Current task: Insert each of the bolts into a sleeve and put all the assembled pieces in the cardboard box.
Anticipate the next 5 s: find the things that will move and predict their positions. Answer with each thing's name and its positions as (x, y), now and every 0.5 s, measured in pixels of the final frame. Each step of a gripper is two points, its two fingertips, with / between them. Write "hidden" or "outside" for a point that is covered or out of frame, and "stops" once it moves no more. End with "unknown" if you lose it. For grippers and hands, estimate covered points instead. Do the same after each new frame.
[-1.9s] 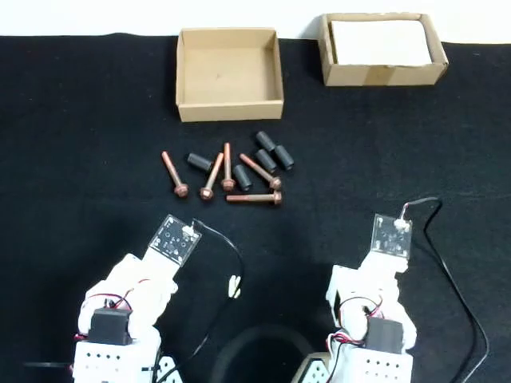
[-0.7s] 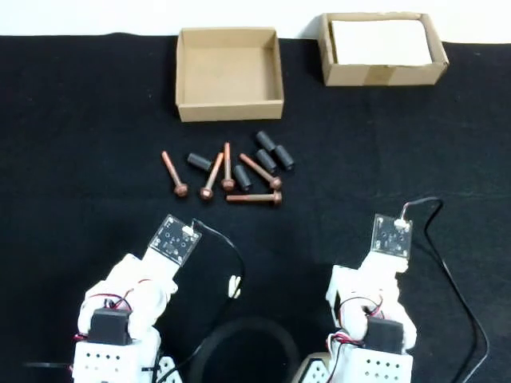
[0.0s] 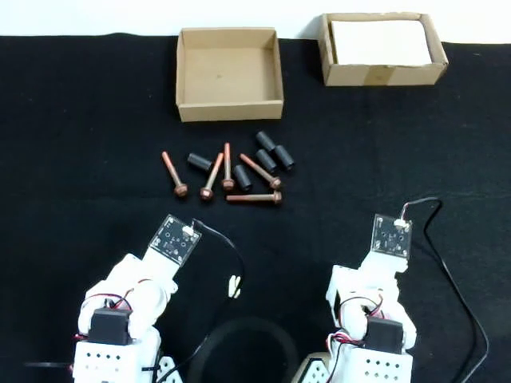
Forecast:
right gripper: (351, 281)/(358, 282) (351, 281)/(358, 282) (351, 281)/(358, 282) (339, 271)/(346, 271) (309, 246)/(317, 245) (286, 214)/(295, 211) (291, 161)/(302, 158) (281, 151)/(299, 142) (278, 159)/(296, 148) (278, 161)/(293, 151) (288, 161)/(299, 154)

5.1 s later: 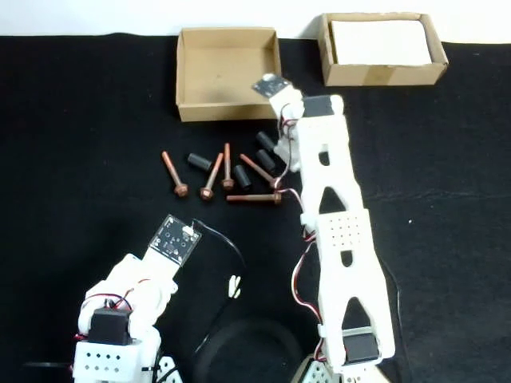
copper bolt: (212, 176) (212, 176) (212, 176) (212, 176) (211, 175) (209, 175) (209, 175) (208, 173) (205, 187) (203, 205) (204, 219)
left gripper: (144, 284)/(150, 287) (130, 240)/(137, 243) (139, 209)/(149, 212) (190, 175)/(206, 181) (202, 175)/(224, 184) (197, 175)/(218, 183) (196, 176)/(211, 186) (192, 173)/(201, 184) (187, 183)/(190, 195) (182, 192)/(191, 201) (176, 195)/(198, 196)
right gripper: (290, 161)/(301, 154) (323, 146)/(334, 140) (341, 189)/(353, 185) (348, 265)/(360, 264) (350, 281)/(363, 280) stops

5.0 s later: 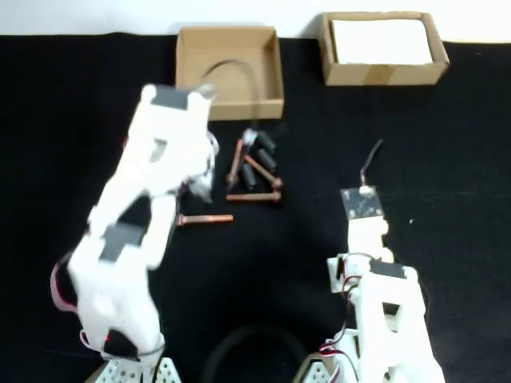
copper bolt: (204, 219) (204, 219) (204, 221) (193, 223) (194, 214) (203, 219) (209, 220) (211, 206) (198, 174) (179, 139) (201, 111)
black sleeve: hidden hidden hidden hidden hidden hidden hidden hidden (331, 230) (289, 214) (254, 197)
left gripper: (176, 195)/(198, 196) (172, 211)/(190, 195) (180, 226)/(192, 211) (184, 212)/(194, 208) (191, 200)/(202, 203) (203, 204)/(214, 208) (209, 204)/(220, 208) (214, 189)/(224, 195) (194, 167)/(207, 173) (170, 135)/(189, 143) (191, 105)/(214, 116)
right gripper: (350, 281)/(363, 280) (350, 281)/(363, 280) (350, 281)/(363, 280) (350, 281)/(363, 280) (350, 281)/(363, 280) (350, 281)/(363, 280) (350, 281)/(363, 280) (350, 276)/(363, 275) (332, 251)/(349, 246) (277, 219)/(298, 214) (242, 197)/(264, 192)

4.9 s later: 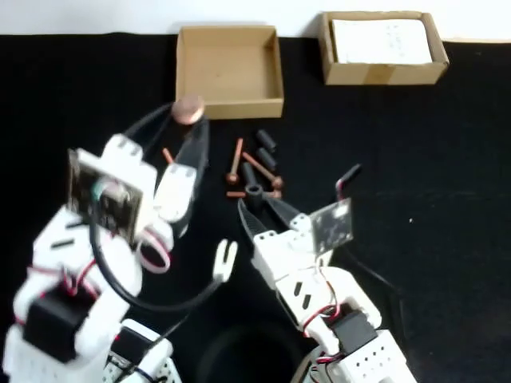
copper bolt: (188, 113) (255, 105) (261, 122) (259, 119) (266, 124) (265, 130) (262, 136) (261, 145) (262, 156) (263, 168) (279, 130)
black sleeve: (254, 197) hidden hidden hidden hidden hidden hidden hidden hidden (263, 172) (278, 133)
left gripper: (177, 105)/(201, 117) (244, 102)/(267, 112) (252, 120)/(272, 129) (250, 118)/(269, 125) (257, 121)/(275, 131) (256, 126)/(275, 136) (253, 130)/(273, 140) (250, 139)/(273, 150) (247, 150)/(274, 162) (244, 162)/(275, 175) (161, 134)/(186, 138)
right gripper: (241, 200)/(263, 196) (244, 184)/(264, 176) (249, 178)/(268, 170) (249, 176)/(269, 168) (252, 177)/(271, 170) (252, 177)/(271, 171) (252, 177)/(271, 171) (253, 178)/(272, 171) (254, 178)/(273, 171) (255, 179)/(275, 172) (265, 133)/(289, 129)

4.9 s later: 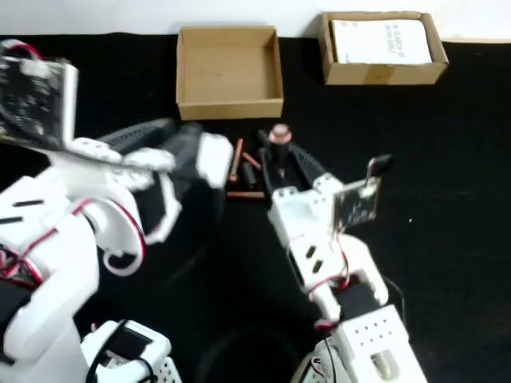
copper bolt: (280, 147) (273, 62) (282, 49) (286, 39) (279, 53) (270, 72) (248, 83) (227, 93) (219, 97) stops
black sleeve: (279, 150) (272, 65) (282, 47) (288, 34) (281, 48) (273, 68) (254, 82) (236, 96) (228, 101) hidden hidden
left gripper: (172, 122)/(198, 127) (120, 180)/(139, 184) (126, 191)/(145, 193) (131, 199)/(150, 201) (131, 199)/(150, 201) (129, 199)/(148, 201) (121, 199)/(140, 200) (112, 199)/(131, 200) (104, 214)/(123, 213) (100, 228)/(119, 226) (100, 228)/(119, 226)
right gripper: (266, 150)/(291, 146) (260, 65)/(282, 62) (270, 48)/(289, 49) (276, 35)/(294, 40) (270, 48)/(288, 53) (268, 70)/(286, 73) (277, 87)/(297, 89) (286, 104)/(308, 105) (267, 141)/(289, 138) (239, 173)/(261, 166) (238, 178)/(259, 170)

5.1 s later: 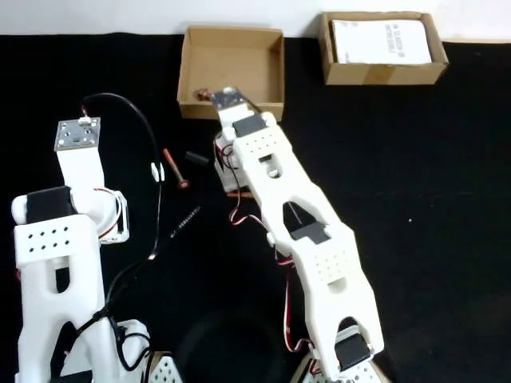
copper bolt: (255, 195) (255, 195) (255, 195) (255, 195) (255, 195) (255, 195) (255, 195) hidden hidden (257, 161) hidden
black sleeve: hidden hidden hidden (258, 176) hidden hidden hidden hidden hidden hidden (315, 215)
left gripper: (100, 228)/(119, 226) (100, 228)/(119, 226) (100, 228)/(119, 226) (100, 227)/(119, 224) (178, 185)/(194, 195) (236, 162)/(246, 181) (256, 170)/(259, 192) (263, 184)/(263, 203) (264, 188)/(265, 199) (248, 153)/(252, 162) (173, 139)/(183, 149)
right gripper: (238, 180)/(259, 171) (244, 177)/(256, 172) (250, 177)/(262, 172) (252, 175)/(264, 170) (356, 184)/(369, 184) (409, 215)/(423, 218) (391, 262)/(403, 266) (382, 277)/(394, 280) (382, 277)/(394, 280) (373, 258)/(385, 260) (321, 225)/(338, 222)

